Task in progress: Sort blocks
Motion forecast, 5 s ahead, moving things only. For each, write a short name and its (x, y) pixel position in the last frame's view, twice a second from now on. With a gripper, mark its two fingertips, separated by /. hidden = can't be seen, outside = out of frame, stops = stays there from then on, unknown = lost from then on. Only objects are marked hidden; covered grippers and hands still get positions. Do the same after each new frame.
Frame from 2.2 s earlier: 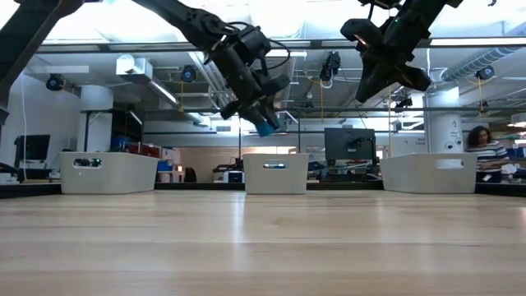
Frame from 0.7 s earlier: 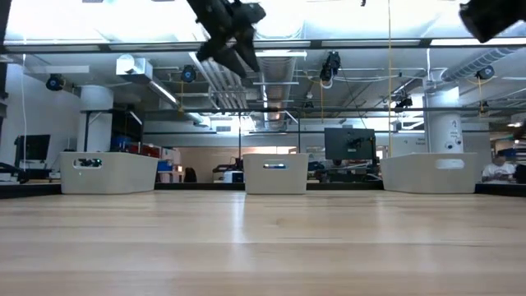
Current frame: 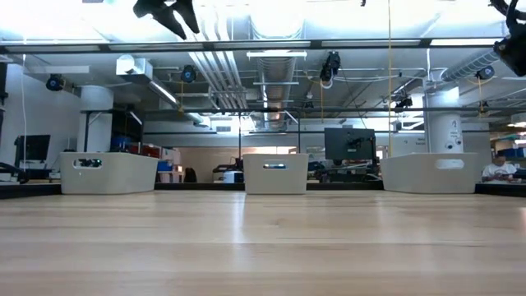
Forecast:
left gripper: (185, 39)/(197, 33) (178, 40)/(192, 35) (176, 52)/(189, 47) (178, 51)/(192, 46) (184, 47)/(196, 40) (190, 42)/(200, 32) outside outside outside outside outside

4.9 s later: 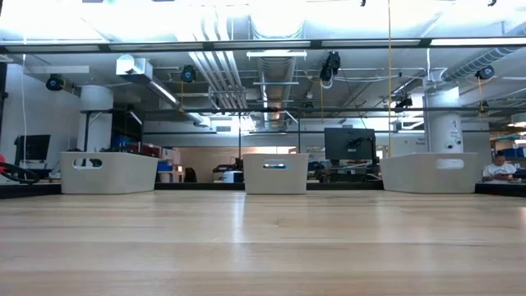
red block: hidden hidden hidden hidden (173, 28) (131, 91) (117, 114) (106, 133) (107, 133) (107, 141) hidden
left gripper: outside outside outside outside (170, 30)/(180, 35) (126, 94)/(140, 99) (112, 119)/(125, 123) (101, 138)/(114, 143) (101, 139)/(114, 144) (101, 138)/(116, 145) (101, 130)/(120, 133)

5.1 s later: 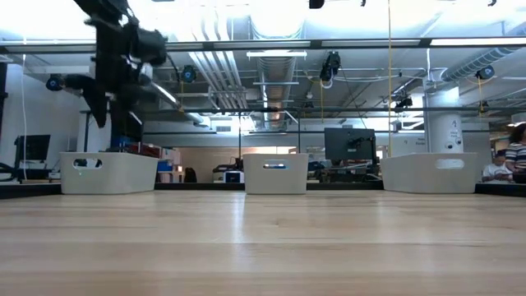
left gripper: (101, 127)/(121, 130) outside outside outside outside outside (110, 0)/(124, 12) (119, 8)/(129, 26) (130, 59)/(135, 72) (132, 71)/(137, 84) (133, 72)/(137, 85)
right gripper: outside outside outside outside outside outside outside outside (406, 46)/(413, 37) (405, 52)/(411, 42) (403, 59)/(409, 49)

